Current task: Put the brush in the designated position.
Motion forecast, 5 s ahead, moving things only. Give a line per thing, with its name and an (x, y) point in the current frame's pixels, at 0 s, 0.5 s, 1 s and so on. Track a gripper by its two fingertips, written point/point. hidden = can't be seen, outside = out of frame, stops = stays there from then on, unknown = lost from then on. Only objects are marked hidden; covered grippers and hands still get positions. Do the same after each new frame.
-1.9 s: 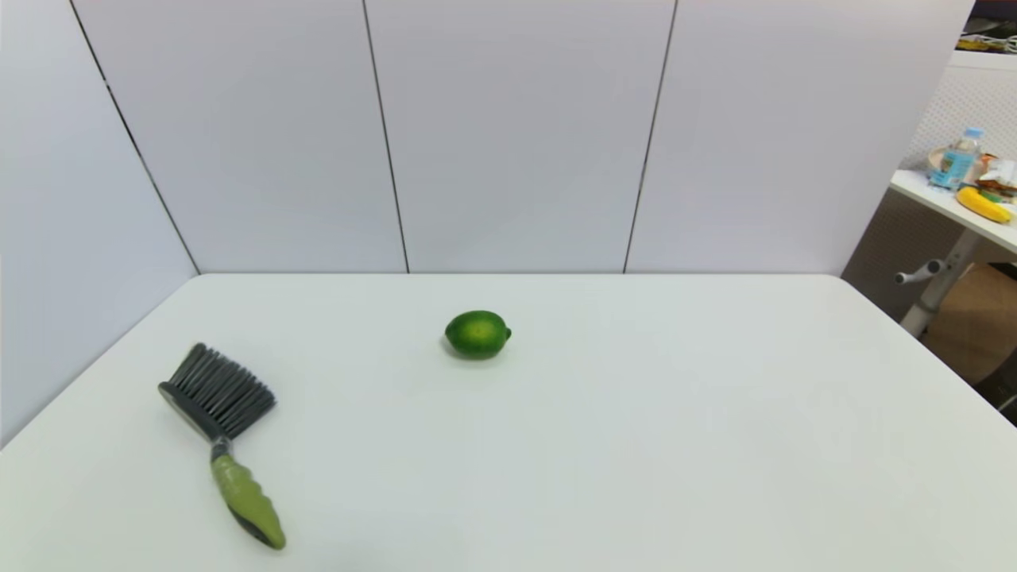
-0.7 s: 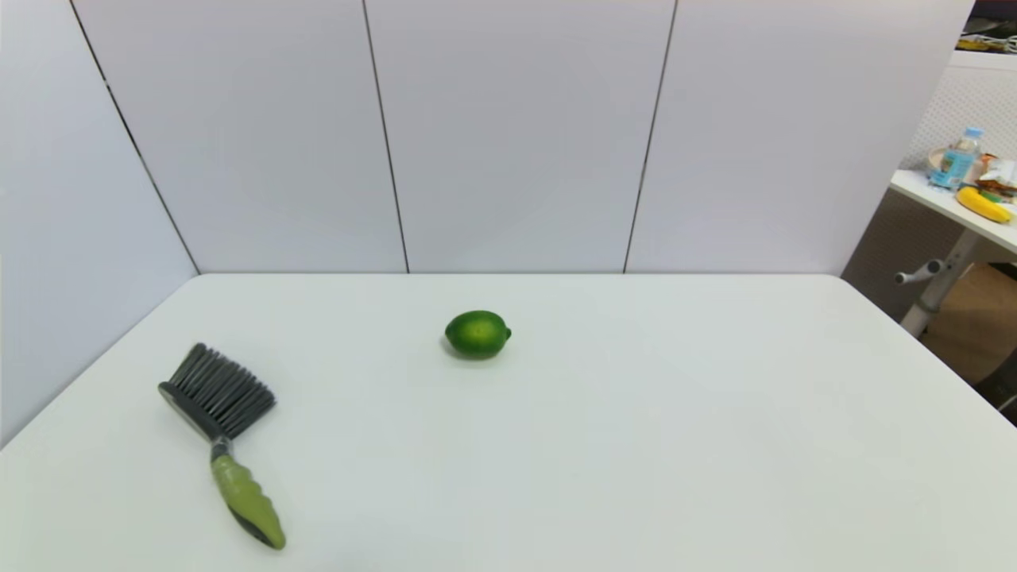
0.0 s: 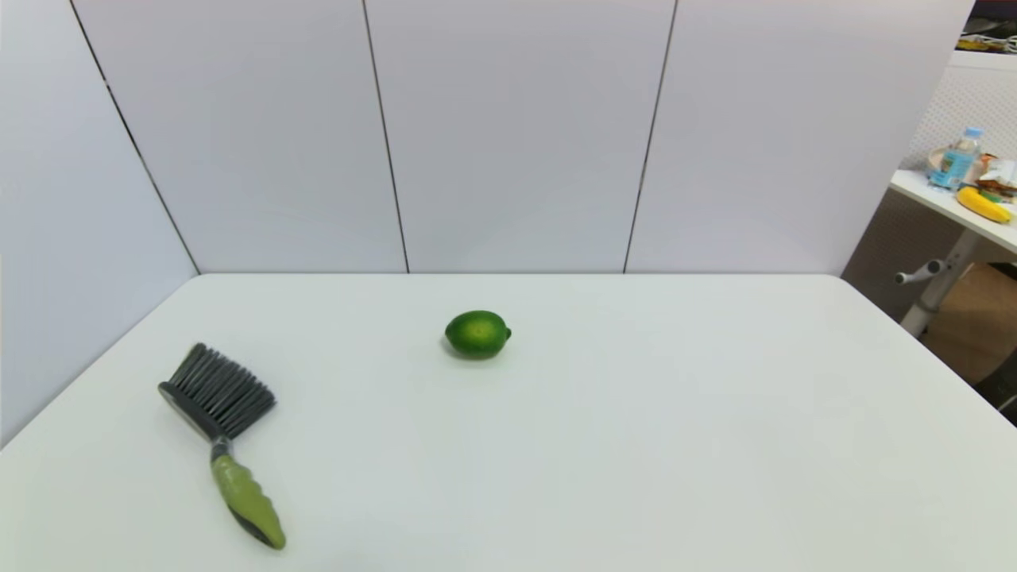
robot's left gripper: outside outside outside/(43, 540) outside/(124, 383) (122, 320)/(222, 328) (173, 369)/(225, 368) (204, 390)/(207, 390) (179, 400)/(230, 396) (171, 438)/(257, 419) (154, 466)/(255, 433) (164, 467)/(266, 431)

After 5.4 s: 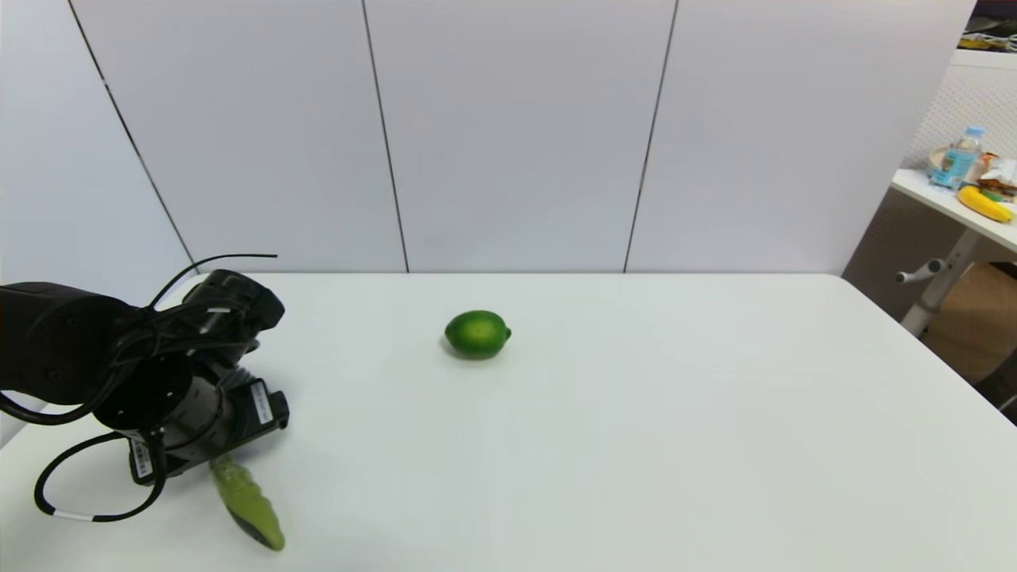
robot's left gripper: (177, 460)/(275, 423) (186, 451)/(279, 410) (187, 451)/(280, 409) (187, 452)/(280, 409) (182, 462)/(276, 417) (183, 465)/(277, 420) (182, 473)/(277, 425) (181, 471)/(276, 424) (182, 473)/(277, 427) (183, 473)/(277, 427) (202, 464)/(261, 435)

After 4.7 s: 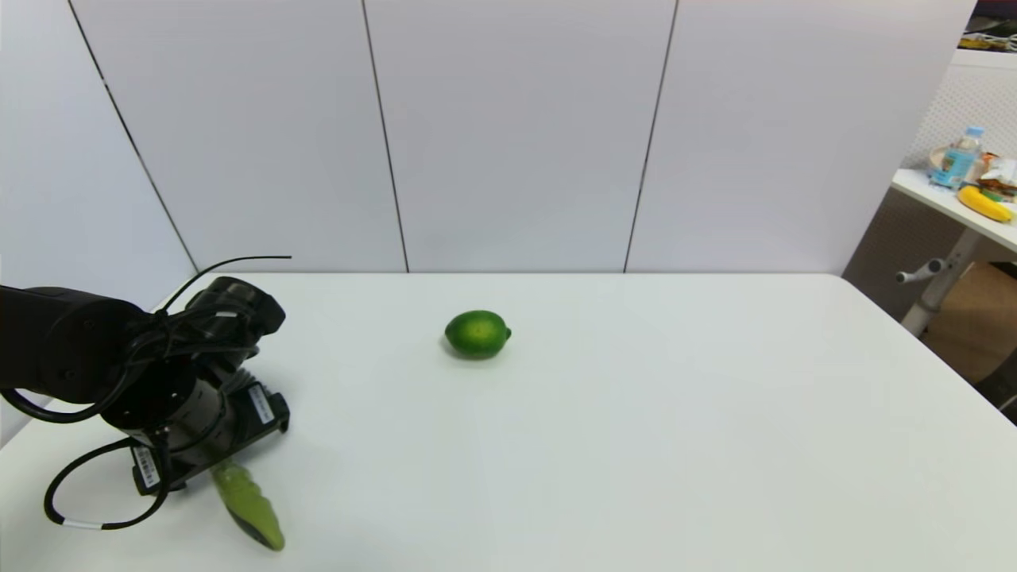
green-handled brush with gray bristles: (224, 440) (224, 439) (230, 425) (233, 397) (214, 357) (282, 350) (372, 321) (444, 296) (473, 301) (458, 308) (432, 299)
robot's left gripper: (182, 473)/(277, 427) (210, 459)/(253, 438) (224, 449)/(238, 443) (224, 412)/(238, 407) (199, 371)/(214, 371) (263, 351)/(276, 356) (359, 326)/(371, 332) (428, 301)/(439, 307) (459, 307)/(470, 312) (435, 316)/(446, 320) (408, 301)/(418, 304)

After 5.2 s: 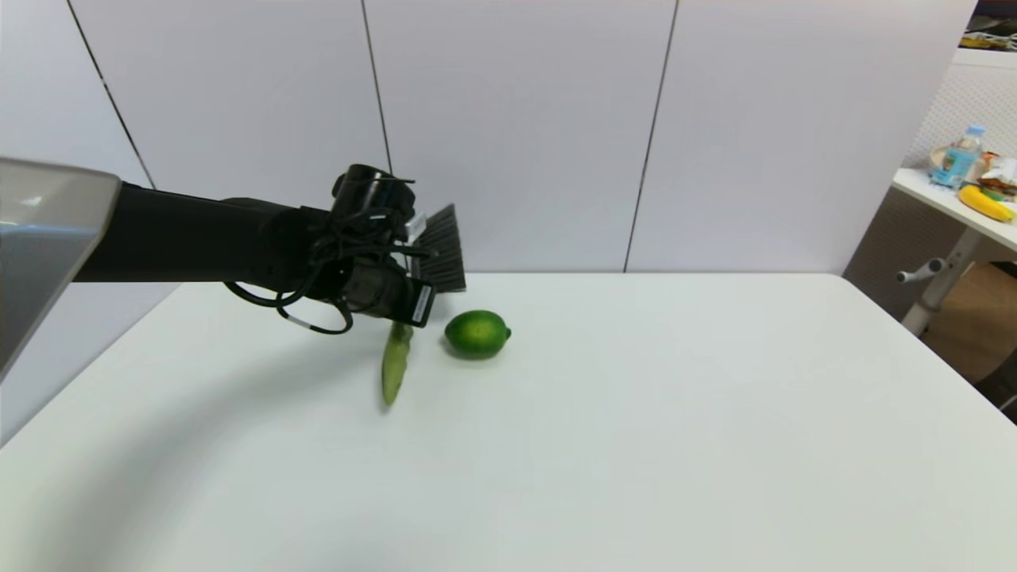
green-handled brush with gray bristles: (421, 296) (425, 307) (428, 318) (431, 327) stops
robot's left gripper: (406, 302)/(415, 305) (411, 310)/(420, 313) (405, 317)/(415, 319) (395, 316)/(433, 327) (360, 278)/(419, 293) (232, 276)/(319, 296) (25, 375)/(145, 406) outside/(95, 536) outside outside outside

